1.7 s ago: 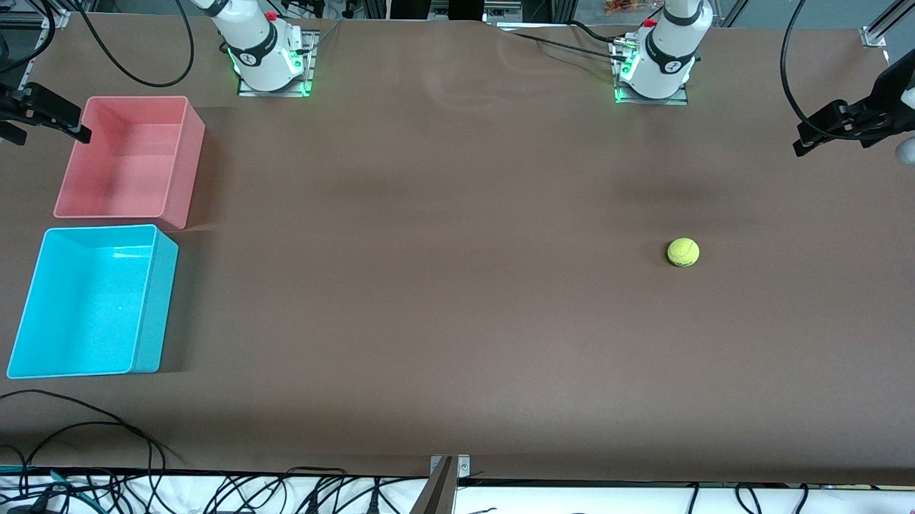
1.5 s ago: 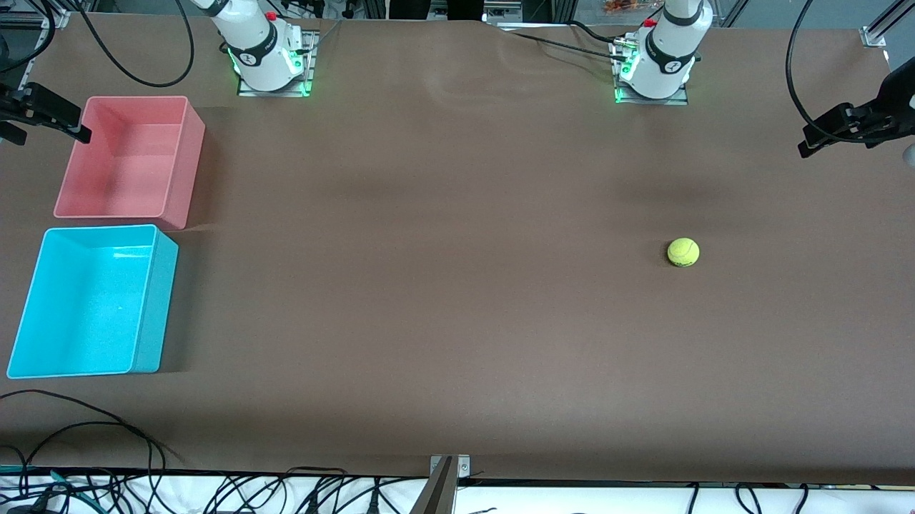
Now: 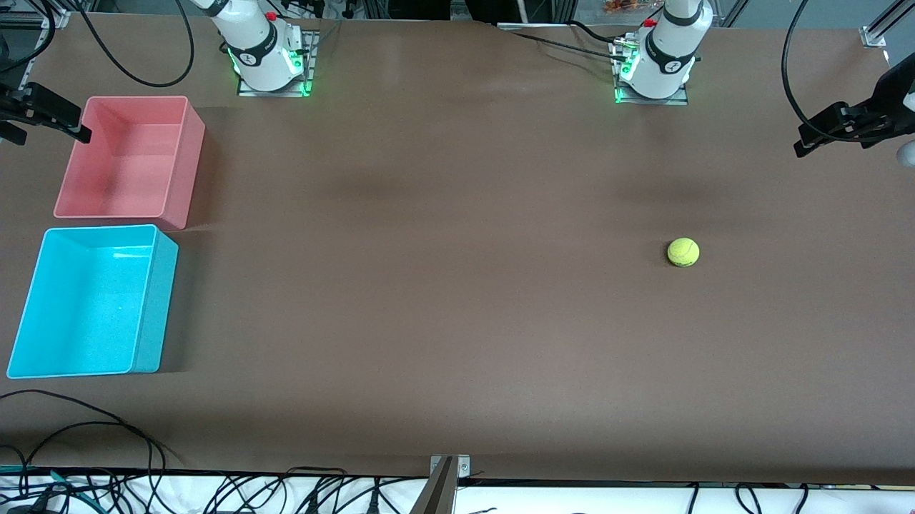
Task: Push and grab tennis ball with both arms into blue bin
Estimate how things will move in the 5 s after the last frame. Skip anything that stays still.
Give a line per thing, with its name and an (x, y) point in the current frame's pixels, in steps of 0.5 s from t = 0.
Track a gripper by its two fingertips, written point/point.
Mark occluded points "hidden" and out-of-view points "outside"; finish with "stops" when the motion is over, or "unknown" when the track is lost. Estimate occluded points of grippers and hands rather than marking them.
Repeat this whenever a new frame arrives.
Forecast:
robot's left gripper: (800, 146)/(860, 137) (791, 155)/(849, 146) (768, 184)/(822, 177) (747, 214)/(794, 207) (727, 226)/(752, 224) (733, 229)/(734, 229) (728, 225)/(728, 225) (732, 230)/(732, 230) (728, 236)/(728, 236) (724, 241)/(724, 242) (715, 248)/(715, 249)

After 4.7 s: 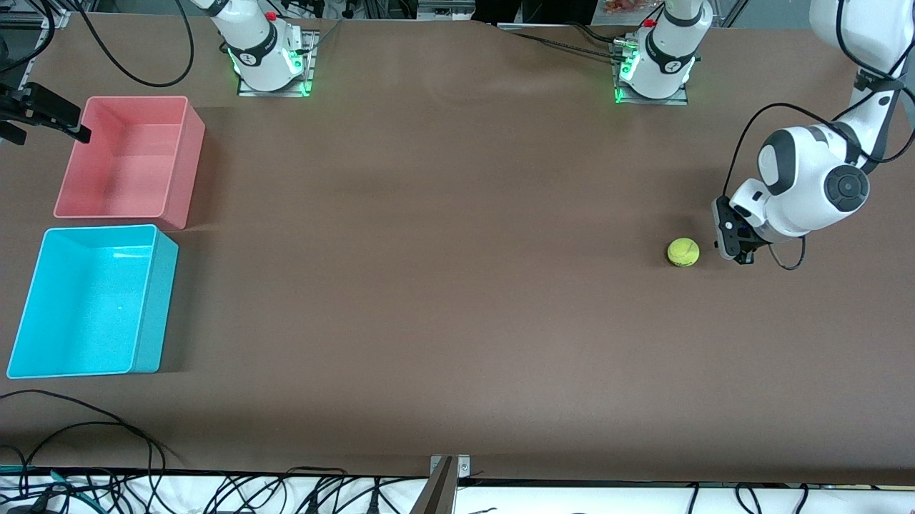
yellow tennis ball: (683, 253) (683, 253) (650, 255) (592, 258) (483, 264) (393, 272) (313, 281) (247, 286) (195, 291) (185, 295) (190, 300)
robot's left gripper: (721, 243)/(721, 244) (712, 250)/(712, 251) (699, 254)/(699, 254) (621, 259)/(621, 260) (628, 261)/(629, 262) (635, 262)/(636, 265) (643, 260)/(648, 272) (652, 247)/(669, 280) (690, 247)/(715, 282) (736, 234)/(772, 268) (747, 220)/(791, 247)
robot's right gripper: (26, 139)/(86, 137) (26, 139)/(86, 137) (26, 139)/(86, 137) (26, 139)/(85, 137) (30, 138)/(89, 136) (90, 155)/(141, 153) (157, 174)/(199, 170) (188, 215)/(226, 213) (180, 247)/(221, 243) (176, 266)/(218, 261) (163, 286)/(206, 280)

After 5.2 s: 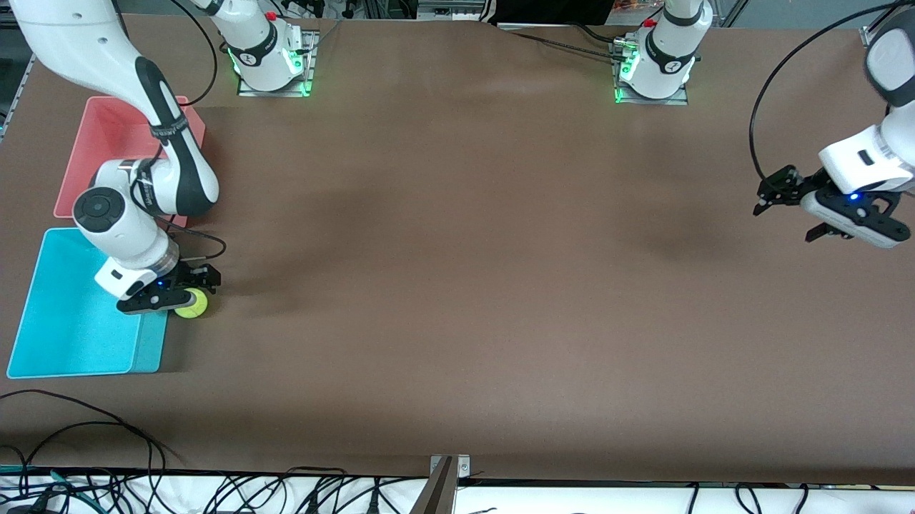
yellow tennis ball: (190, 303) (186, 305) (187, 304) (183, 300) (157, 278) (118, 259) (117, 257) (129, 260) stops
robot's left gripper: (759, 208)/(808, 231) (791, 163)/(849, 182) (804, 140)/(870, 152) (789, 146)/(855, 154) (778, 162)/(840, 171) stops
robot's right gripper: (169, 298)/(211, 292) (167, 306)/(209, 301) (169, 307)/(210, 301) (169, 306)/(198, 303) (141, 283)/(173, 281) (97, 264)/(128, 256) (104, 260)/(130, 252) (109, 268)/(143, 256) (97, 271)/(133, 259) (60, 241)/(102, 232) (108, 240)/(156, 239)

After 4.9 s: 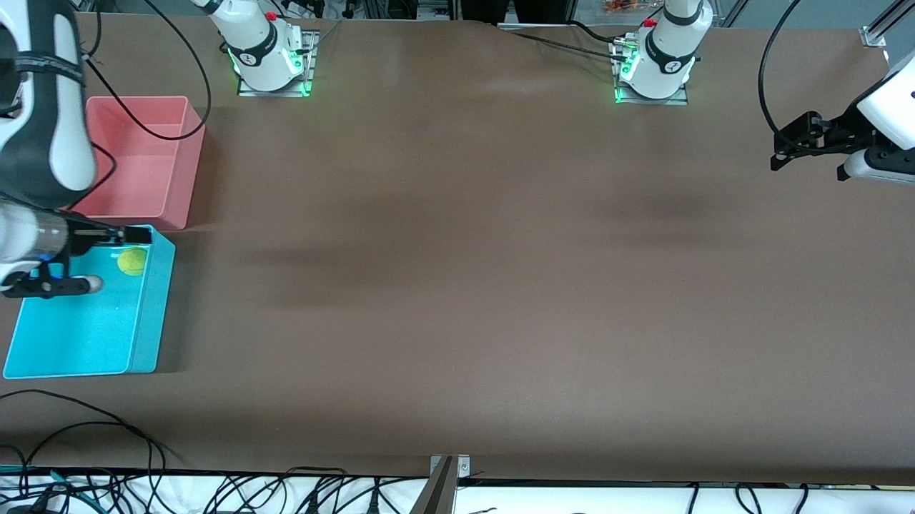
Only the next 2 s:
robot's right gripper: (102, 240)/(150, 238) (132, 240)/(181, 241) (62, 178)/(120, 180) (68, 155)/(123, 158) (72, 158)/(126, 161)

